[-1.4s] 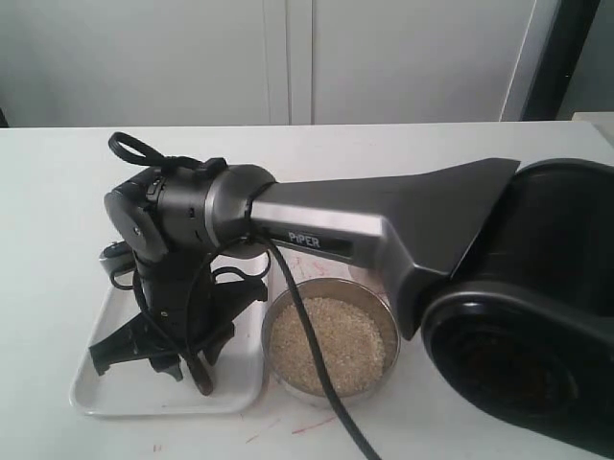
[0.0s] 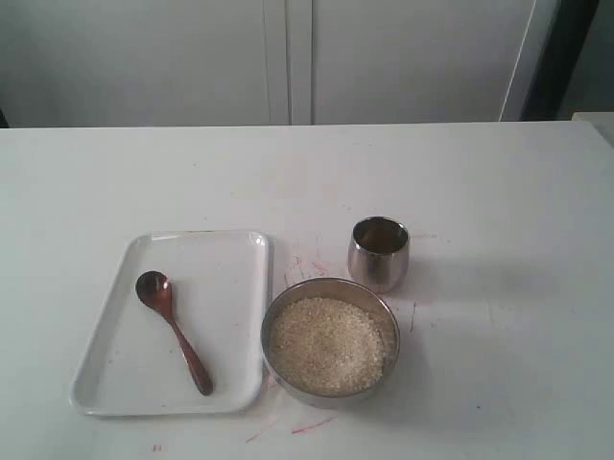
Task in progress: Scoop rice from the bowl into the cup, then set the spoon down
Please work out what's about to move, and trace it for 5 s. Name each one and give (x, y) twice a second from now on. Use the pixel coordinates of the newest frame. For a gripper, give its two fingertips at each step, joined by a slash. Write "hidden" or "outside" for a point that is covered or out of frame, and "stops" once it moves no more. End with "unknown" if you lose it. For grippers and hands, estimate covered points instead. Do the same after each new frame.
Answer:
robot's right gripper: outside outside outside (575, 275)/(577, 269) (522, 366)/(524, 360) (492, 418)/(494, 412) outside outside outside outside (562, 409)/(566, 408)

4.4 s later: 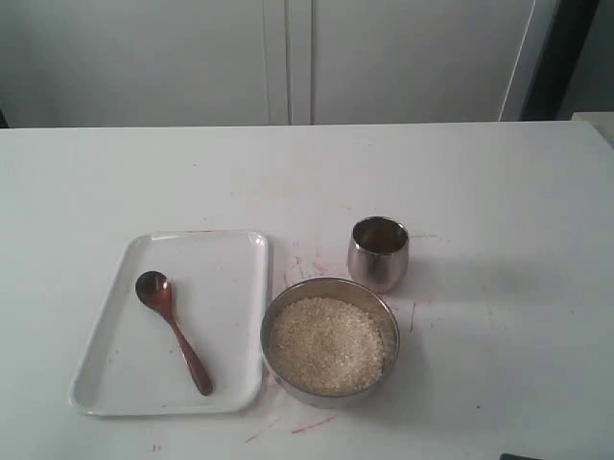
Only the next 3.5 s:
robot's right gripper: outside (549, 419)/(553, 417) (612, 385)/outside outside stops

